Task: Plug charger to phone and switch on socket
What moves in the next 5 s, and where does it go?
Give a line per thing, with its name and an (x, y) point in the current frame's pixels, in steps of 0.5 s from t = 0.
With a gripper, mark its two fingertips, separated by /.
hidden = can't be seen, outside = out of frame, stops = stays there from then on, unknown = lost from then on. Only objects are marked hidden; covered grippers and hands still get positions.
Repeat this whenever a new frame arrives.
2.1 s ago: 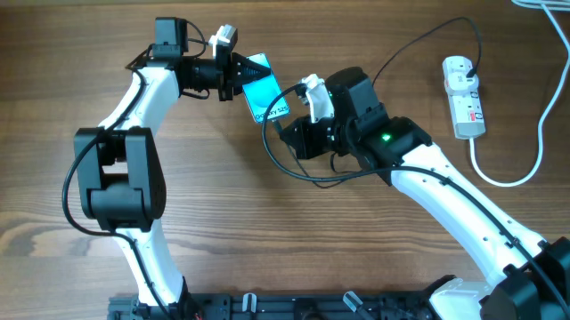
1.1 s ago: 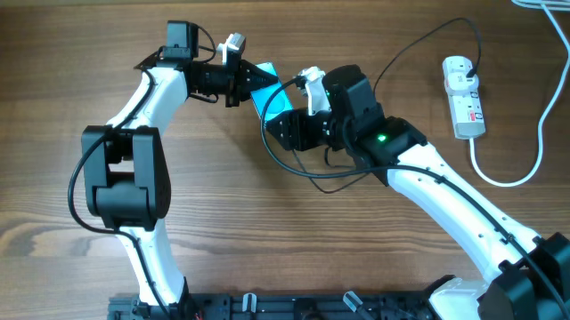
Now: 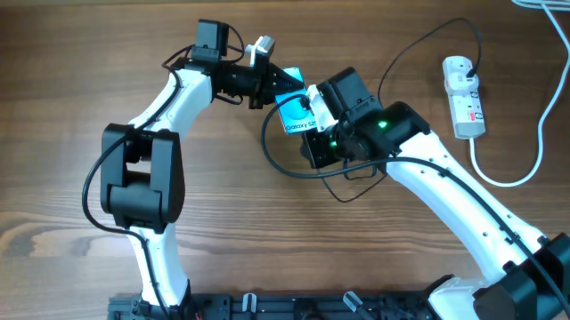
blue-screen smartphone: (294, 100) (293, 98) (294, 99) (292, 98) (289, 101) (289, 115) (284, 126) (284, 127) (283, 131) (292, 131) (292, 131)
black charger cable: (383, 119) (383, 117) (383, 118) (383, 118) (382, 119) (383, 124) (386, 128) (387, 128) (380, 130) (387, 131) (387, 132)
robot's left gripper: (302, 88)/(302, 87) (299, 86)/(299, 85) (300, 86)/(300, 85) (305, 88)/(305, 87) (295, 78)/(295, 78) (299, 102)/(299, 102) (289, 115)/(290, 115) (287, 117)/(288, 117) (273, 123)/(283, 122) (272, 126)/(282, 125) (207, 95)/(224, 81)
robot's right gripper: (304, 150)/(309, 148) (305, 146)/(305, 146) (304, 145)/(304, 144) (278, 143)/(317, 133) (368, 103)/(413, 105) (373, 108)/(420, 110) (369, 110)/(414, 113) (368, 110)/(413, 114) (368, 110)/(413, 114) (368, 110)/(413, 114) (376, 105)/(404, 107)

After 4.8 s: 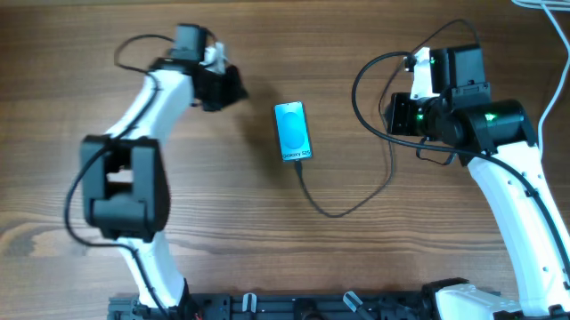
robot's left gripper: (247, 94)/(247, 94) (200, 105)/(227, 81) stops
robot's right gripper: (389, 111)/(392, 111) (422, 88)/(466, 103) (488, 95)/(526, 119) (494, 92)/(533, 112) (483, 90)/(521, 107) (479, 90)/(515, 107) (476, 92)/(512, 110) (475, 94)/(510, 113) (470, 96)/(504, 115) (481, 93)/(514, 113) (478, 94)/(509, 114)

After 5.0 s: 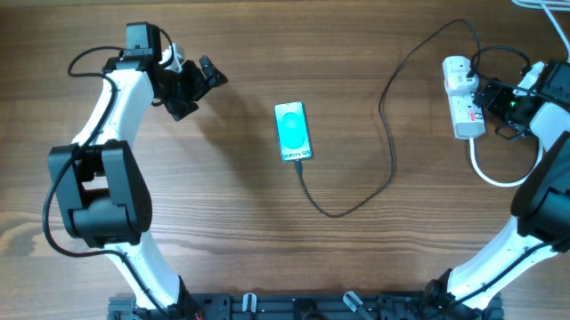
robot's left gripper: (200, 105)/(227, 81) (200, 105)/(227, 81) (200, 105)/(227, 81) (200, 105)/(227, 81) (200, 105)/(227, 81) (200, 100)/(228, 76) (185, 97)/(231, 82) (200, 141)/(239, 136) (174, 160)/(218, 171) (178, 159)/(220, 170) (179, 171)/(219, 172)
robot's right gripper: (478, 94)/(509, 114) (477, 94)/(511, 113) (473, 95)/(509, 112) (472, 93)/(510, 109) (462, 109)/(502, 124) (464, 104)/(504, 119) stops

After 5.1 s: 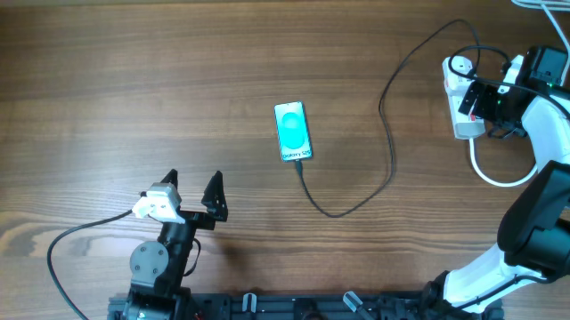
robot's right gripper: (464, 104)/(504, 119) (464, 104)/(504, 119) (464, 104)/(504, 119) (464, 104)/(504, 119) (464, 104)/(504, 119) (494, 74)/(542, 91) (453, 62)/(516, 59) (381, 136)/(424, 119) (375, 175)/(416, 157) (380, 180)/(426, 158) (380, 180)/(426, 158)

